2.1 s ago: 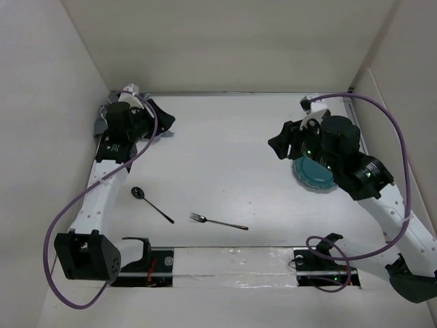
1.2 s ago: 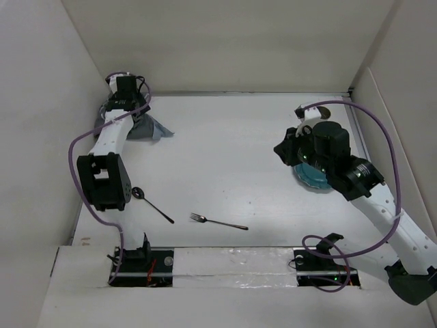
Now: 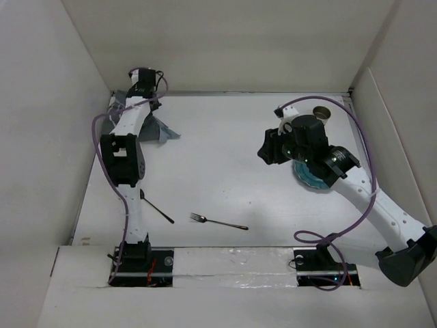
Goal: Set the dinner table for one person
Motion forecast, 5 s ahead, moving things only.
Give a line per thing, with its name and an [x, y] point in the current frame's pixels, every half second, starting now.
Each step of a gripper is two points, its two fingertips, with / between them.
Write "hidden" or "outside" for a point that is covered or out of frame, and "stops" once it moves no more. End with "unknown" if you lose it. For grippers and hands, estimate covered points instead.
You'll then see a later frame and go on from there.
gray cloth with white stripes: [137, 123] [203, 82] [205, 137] [204, 139] [204, 139] [204, 139] [205, 141] [204, 141] [204, 141] [205, 141] [207, 145]
robot's left gripper: [150, 109]/[151, 108] [143, 50]/[145, 49] [148, 125]/[149, 124] [141, 121]/[142, 120] [124, 143]/[140, 128] [131, 158]/[144, 140] [140, 157]/[148, 138] [140, 153]/[146, 134] [137, 153]/[144, 133] [134, 153]/[141, 132] [130, 146]/[135, 130]
robot's right gripper: [257, 153]/[266, 150] [254, 140]/[264, 137] [256, 164]/[256, 164] [262, 157]/[264, 157] [244, 125]/[257, 127] [232, 123]/[241, 125] [242, 140]/[242, 140] [241, 166]/[251, 166] [249, 178]/[256, 178] [245, 151]/[259, 150] [253, 168]/[253, 168]

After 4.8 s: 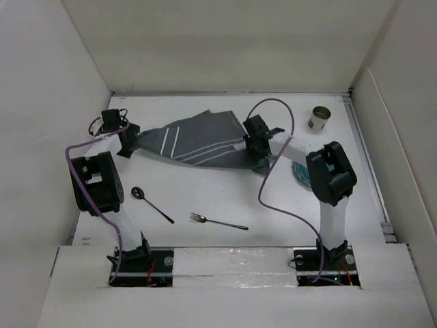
gray cloth with white stripes: [205, 141] [210, 152] [212, 159] [212, 159] [212, 159] [212, 159] [212, 159] [211, 158] [211, 145] [199, 101] [219, 125]
robot's left gripper: [131, 150]/[137, 133] [131, 145]/[136, 130] [141, 151]/[142, 134] [144, 144]/[142, 133] [145, 140]/[144, 136] [143, 134]/[143, 132] [143, 134]/[143, 132] [142, 134]/[142, 132] [137, 110]/[137, 109] [121, 61]/[121, 60] [145, 134]/[145, 132]
robot's right gripper: [251, 160]/[253, 160] [252, 183]/[252, 183] [251, 192]/[253, 192] [242, 170]/[247, 169] [247, 124]/[258, 125] [245, 124]/[256, 125] [245, 135]/[255, 136] [249, 134]/[249, 134] [251, 114]/[251, 114] [284, 27]/[284, 27] [279, 148]/[279, 148]

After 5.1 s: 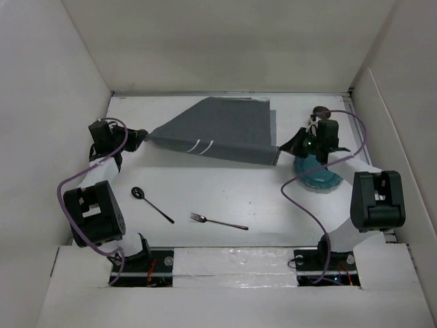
gray cloth with white stripes: [223, 132] [213, 108] [171, 153] [162, 155] [161, 155] [161, 155] [162, 155] [175, 140] [203, 84] [214, 105] [218, 140]
robot's left gripper: [145, 132]/[145, 131] [117, 70]/[118, 68] [126, 76]/[126, 74] [122, 82]/[122, 81] [124, 86]/[124, 85] [124, 86]/[125, 85] [124, 86]/[124, 85] [125, 85]/[125, 83] [128, 41]/[128, 39] [147, 118]/[147, 117] [157, 158]/[157, 157]
robot's right gripper: [280, 147]/[280, 147] [316, 71]/[316, 71] [300, 61]/[300, 61] [232, 153]/[239, 152] [219, 179]/[224, 178] [212, 180]/[216, 179] [211, 178]/[212, 178] [229, 142]/[229, 142] [281, 39]/[281, 39] [285, 122]/[285, 122] [284, 173]/[284, 173]

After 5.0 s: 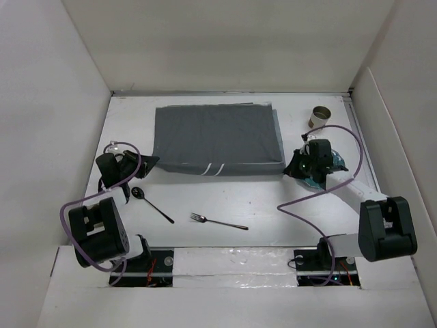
gray cloth with white stripes: [218, 139] [220, 146] [220, 151] stops
teal plate: [319, 167] [319, 167] [319, 167] [319, 167] [319, 166] [318, 160] [313, 148] [253, 144] [212, 144] [214, 150] [214, 152]
robot's left gripper: [157, 158]/[157, 157] [153, 171]/[156, 166] [155, 143]/[158, 140] [170, 161]/[173, 160] [178, 168]/[186, 167] [179, 169]/[186, 168] [181, 160]/[187, 159] [179, 158]/[182, 157] [173, 153]/[177, 152] [173, 152]/[176, 151] [177, 141]/[179, 140]
robot's right gripper: [284, 171]/[284, 171] [285, 183]/[287, 183] [301, 159]/[301, 159] [331, 181]/[338, 193] [326, 177]/[329, 188] [328, 178]/[329, 181] [329, 152]/[330, 152] [254, 133]/[254, 133] [230, 140]/[230, 140] [233, 147]/[240, 153] [301, 114]/[301, 114]

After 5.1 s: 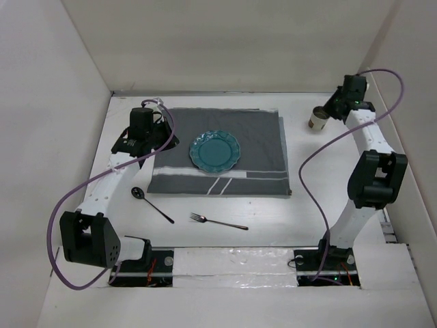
cream metal cup: [320, 118] [318, 117] [297, 114] [267, 113] [269, 118] stops
dark metal fork: [218, 222] [218, 222] [218, 222] [218, 222] [218, 222] [218, 222] [218, 222] [217, 222] [201, 203] [177, 166] [176, 157]
robot's left gripper: [177, 141]/[179, 140] [178, 141]/[181, 140] [179, 142]/[182, 141] [170, 144]/[173, 143] [163, 148]/[170, 147] [164, 136]/[166, 136] [160, 124]/[166, 122] [156, 124]/[163, 122] [157, 122]/[164, 120] [168, 118]/[173, 115] [172, 120]/[177, 117]
robot's right gripper: [323, 109]/[325, 111] [328, 121]/[328, 121] [303, 103]/[303, 103] [277, 117]/[277, 117] [273, 112]/[283, 114] [257, 148]/[258, 147] [222, 217]/[229, 207] [220, 224]/[222, 221] [208, 217]/[208, 217] [173, 160]/[173, 160] [175, 155]/[175, 155]

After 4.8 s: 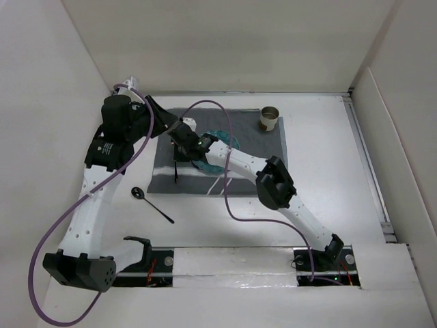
dark metal spoon: [151, 204] [151, 204] [151, 204] [151, 204] [155, 197] [181, 160] [248, 144] [255, 153] [251, 149] [251, 152] [251, 153]
robot's left gripper: [171, 119]/[176, 117] [172, 121]/[177, 119] [172, 107]/[173, 106] [152, 119]/[157, 116] [146, 130]/[152, 127] [132, 124]/[139, 120] [160, 121]/[166, 117] [171, 125]/[177, 121] [172, 130]/[179, 127] [171, 135]/[179, 130] [147, 107]/[161, 98]
robot's right gripper: [176, 157]/[176, 157] [180, 155]/[180, 155] [179, 152]/[179, 152] [151, 211]/[157, 205] [154, 207]/[154, 207] [171, 186]/[171, 186] [255, 142]/[255, 142] [256, 154]/[256, 154] [252, 151]/[252, 151] [247, 153]/[256, 154] [287, 98]/[306, 99]

